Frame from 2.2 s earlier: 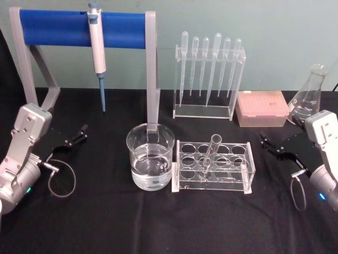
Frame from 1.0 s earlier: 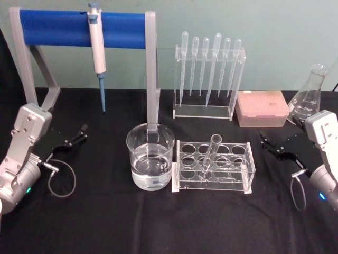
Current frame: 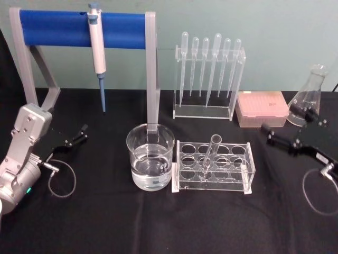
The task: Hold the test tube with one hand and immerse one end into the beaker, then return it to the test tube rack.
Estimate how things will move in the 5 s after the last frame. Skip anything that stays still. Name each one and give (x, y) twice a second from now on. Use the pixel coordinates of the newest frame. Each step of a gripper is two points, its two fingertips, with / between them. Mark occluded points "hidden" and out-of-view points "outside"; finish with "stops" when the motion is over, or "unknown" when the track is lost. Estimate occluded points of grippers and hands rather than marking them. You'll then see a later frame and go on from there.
glass test tube: (210, 157) (210, 157) (210, 157) (210, 157) (210, 157) (210, 157) (210, 156) (211, 153) (212, 138) (213, 114) (215, 102)
robot's right gripper: (264, 129)/(291, 110) (247, 181)/(261, 149) (224, 182)/(235, 147) (207, 172)/(219, 139) (198, 168)/(211, 136) (199, 166)/(210, 138) (203, 158)/(208, 145) (204, 155)/(208, 147) (206, 137)/(209, 129) (207, 106)/(211, 98) (209, 96)/(213, 88)

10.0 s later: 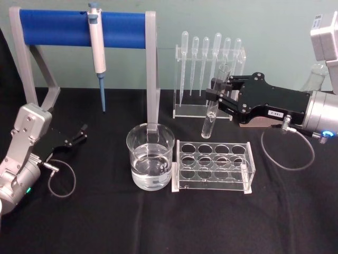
glass test tube: (215, 101) (215, 101) (215, 101) (215, 101) (215, 101) (211, 94) (191, 87) (173, 94) (160, 106) (158, 119) (156, 130)
robot's right gripper: (209, 96)/(213, 88) (209, 96)/(213, 88) (209, 96)/(213, 88) (209, 96)/(213, 88) (209, 96)/(213, 88) (206, 90)/(210, 83) (188, 76)/(192, 68) (160, 87)/(164, 79) (153, 101)/(156, 93) (151, 114)/(155, 106) (150, 125)/(153, 117)

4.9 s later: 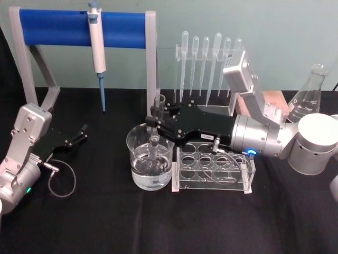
glass test tube: (156, 128) (157, 137) (157, 143) stops
robot's right gripper: (149, 122)/(153, 115) (149, 133)/(153, 125) (150, 139)/(154, 131) stops

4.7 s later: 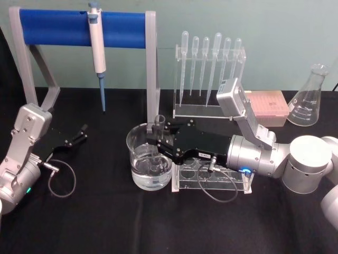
glass test tube: (157, 145) (157, 145) (157, 145) (157, 145) (157, 145) (157, 145) (157, 145) (157, 145) (157, 144) (156, 132) (160, 110)
robot's right gripper: (150, 141)/(154, 133) (150, 141)/(154, 133) (150, 141)/(154, 133) (150, 141)/(154, 133) (150, 141)/(154, 133) (150, 141)/(154, 133) (150, 141)/(154, 133) (150, 141)/(154, 133) (150, 141)/(154, 133) (150, 127)/(154, 120) (150, 105)/(154, 97)

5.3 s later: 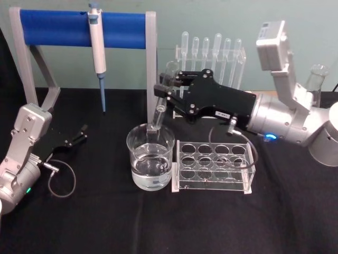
glass test tube: (164, 96) (197, 107) (225, 132) (222, 136) (217, 138) (215, 141) (213, 146) (213, 152) (213, 156) stops
robot's right gripper: (157, 92)/(161, 83) (192, 102)/(196, 92) (222, 129)/(226, 120) (217, 132)/(221, 124) (211, 133)/(216, 126) (210, 137)/(215, 130) (208, 143)/(212, 136) (207, 146)/(212, 139) (204, 141)/(217, 122) (241, 95)/(272, 78) (274, 108)/(310, 99)

